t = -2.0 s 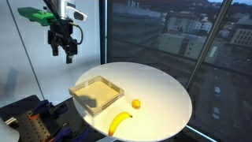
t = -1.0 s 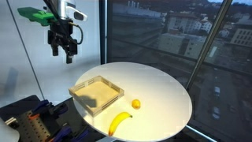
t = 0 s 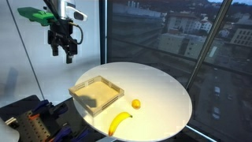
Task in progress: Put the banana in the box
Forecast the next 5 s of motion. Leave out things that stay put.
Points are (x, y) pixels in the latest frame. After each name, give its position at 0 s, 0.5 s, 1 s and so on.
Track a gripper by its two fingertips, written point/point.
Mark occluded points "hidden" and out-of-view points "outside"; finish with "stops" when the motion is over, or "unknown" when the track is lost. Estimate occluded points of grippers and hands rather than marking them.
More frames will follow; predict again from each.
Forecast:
gripper: (68, 64)/(56, 57) (68, 64)/(56, 57) (68, 64)/(56, 57) (73, 65)/(60, 58) (79, 67)/(68, 61) (85, 69)/(74, 63) (90, 70)/(80, 63) (96, 71)/(86, 65) (102, 73)/(92, 67) (106, 76)/(97, 70) (113, 83)/(104, 75)

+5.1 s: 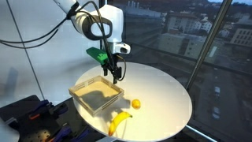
gripper: (114, 84)/(106, 76) (118, 87)/(110, 80) (119, 93)/(112, 85) (121, 98)/(114, 90) (123, 102)/(116, 93) (125, 106)/(117, 97) (125, 110)/(118, 101) (126, 112)/(117, 103) (128, 113)/(118, 104) (126, 115)/(116, 106) (124, 118)/(115, 109)

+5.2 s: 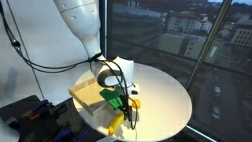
yellow banana: (118, 121) (118, 121) (118, 121) (118, 121) (118, 121) (118, 121) (118, 122) (118, 122) (118, 120) (118, 115) (119, 111)
gripper: (125, 119)/(115, 110) (126, 124)/(117, 113) (125, 124)/(116, 114) (125, 124)/(116, 114) (123, 124)/(114, 114) (121, 124)/(114, 116) (119, 123)/(116, 119) (120, 123)/(116, 119) (120, 121)/(116, 117) (120, 117)/(116, 113) (121, 114)/(117, 110)

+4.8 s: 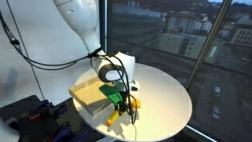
yellow banana: (119, 112) (121, 109) (123, 107) (124, 104) (126, 102) (125, 99) (123, 96) (122, 93) (120, 90) (118, 87) (116, 85)
gripper: (120, 115)/(116, 111) (122, 113)/(119, 108) (125, 110)/(121, 106) (126, 108)/(122, 104) (127, 105)/(123, 102) (128, 103)/(123, 99) (126, 99)/(121, 96) (123, 94)/(119, 91) (121, 91)/(117, 88) (120, 89)/(115, 86) (117, 87)/(113, 84)

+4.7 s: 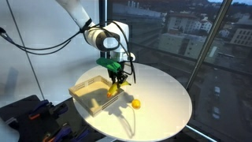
yellow banana: (117, 86) (114, 84) (111, 83) (108, 81) (106, 81) (104, 79) (101, 78) (98, 79) stops
gripper: (118, 88)/(114, 85) (116, 86)/(111, 83) (112, 84)/(108, 82) (109, 83)/(104, 81) (107, 82)/(102, 80) (105, 80)/(100, 78) (103, 79)/(98, 78) (99, 80)/(94, 78) (97, 80)/(92, 79) (97, 81)/(94, 79) (99, 81)/(95, 79)

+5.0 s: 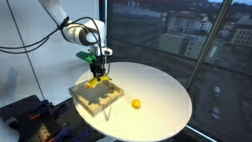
yellow banana: (98, 80) (97, 79) (96, 79) (95, 82) (96, 84) (96, 86) (96, 87) (97, 90) (98, 96) stops
gripper: (99, 81)/(95, 79) (98, 81)/(95, 79) (97, 81)/(93, 79) (97, 83)/(93, 81) (97, 85)/(93, 83) (97, 87)/(94, 85) (97, 88)/(94, 86) (97, 89)/(94, 87) (99, 89)/(92, 85) stops

